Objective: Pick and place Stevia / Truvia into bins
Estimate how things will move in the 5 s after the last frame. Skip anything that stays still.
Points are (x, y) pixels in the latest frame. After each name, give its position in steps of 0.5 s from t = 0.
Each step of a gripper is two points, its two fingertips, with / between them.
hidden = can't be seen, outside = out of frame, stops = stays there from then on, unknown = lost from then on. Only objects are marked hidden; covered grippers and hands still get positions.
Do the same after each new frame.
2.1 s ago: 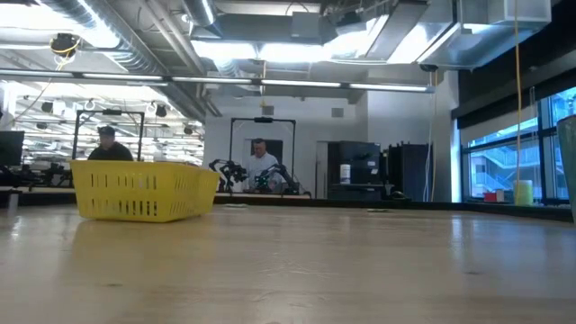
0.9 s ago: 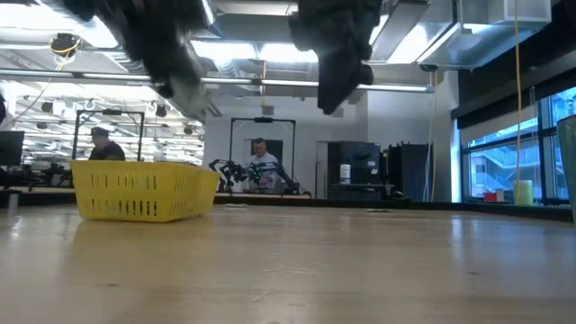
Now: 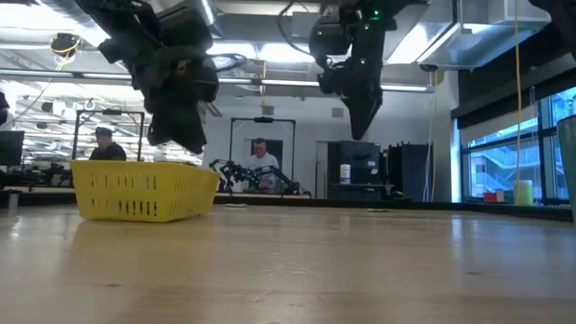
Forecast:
white sweetener packet: (378, 211) (378, 211) (378, 211) (377, 209) (380, 207) (366, 188) hidden hidden hidden hidden hidden
robot's left gripper: (200, 154)/(203, 148) (219, 102)/(222, 93) (233, 85)/(234, 76) (234, 83)/(235, 74) (234, 83)/(236, 74) (235, 80)/(235, 72) (245, 56)/(241, 48) (255, 12)/(246, 5) outside outside outside
robot's right gripper: (354, 138)/(356, 139) (362, 165)/(367, 165) (377, 197)/(382, 197) (386, 214)/(391, 213) (390, 215)/(390, 215) (376, 192)/(376, 192) (312, 77)/(312, 77) outside outside outside outside

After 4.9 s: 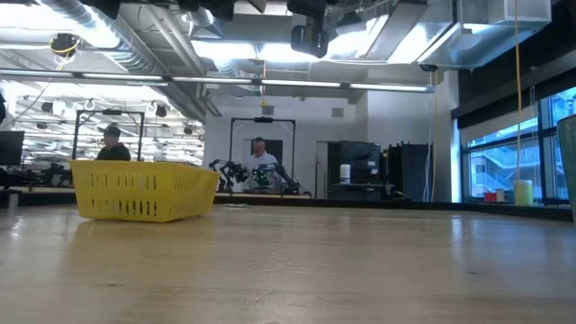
white sweetener packet: hidden hidden (180, 123) (178, 133) (173, 152) hidden hidden hidden hidden hidden hidden
white sweetener packet: (236, 205) (236, 205) (236, 205) (236, 205) (236, 205) (236, 205) (236, 205) (236, 205) (236, 205) (236, 205) (235, 191)
robot's left gripper: outside outside (221, 76)/(220, 76) (189, 132)/(188, 133) (183, 167)/(180, 168) (201, 115)/(197, 111) (223, 126)/(225, 124) (235, 167)/(238, 166) (242, 181)/(245, 180) (230, 201)/(233, 202) (225, 208)/(227, 208)
robot's right gripper: outside outside (295, 58)/(296, 70) (295, 60)/(296, 71) (296, 60)/(297, 71) (303, 64)/(303, 74) (317, 78)/(317, 87) (312, 59)/(312, 67) (333, 61)/(334, 71) (336, 66)/(337, 75) (336, 66)/(337, 75)

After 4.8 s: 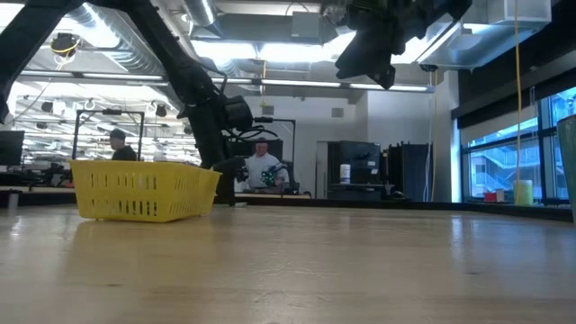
white sweetener packet: (236, 205) (232, 162) (228, 119) (188, 139) (158, 160) hidden hidden hidden hidden hidden hidden
robot's left gripper: (225, 207)/(228, 208) (225, 202)/(225, 202) (235, 128)/(235, 128) (183, 118)/(183, 118) (161, 168)/(160, 167) (172, 140)/(164, 134) (194, 36)/(190, 28) (163, 24)/(160, 16) (138, 28)/(135, 21) (152, 48)/(150, 43) (160, 69)/(159, 64)
robot's right gripper: (336, 66)/(337, 75) (336, 66)/(337, 75) (335, 65)/(336, 74) (334, 64)/(336, 74) (334, 61)/(336, 71) (334, 61)/(336, 72) (349, 11)/(349, 22) outside/(399, 9) outside/(434, 11) (455, 16)/(448, 28) (450, 42)/(444, 52)

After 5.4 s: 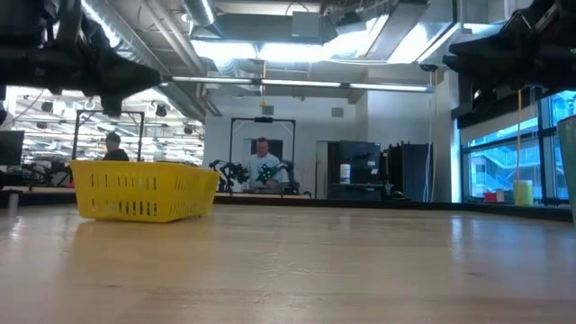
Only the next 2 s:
robot's left gripper: (161, 77)/(160, 72) (162, 87)/(161, 82) stops
robot's right gripper: (449, 49)/(442, 58) (447, 60)/(441, 70) stops

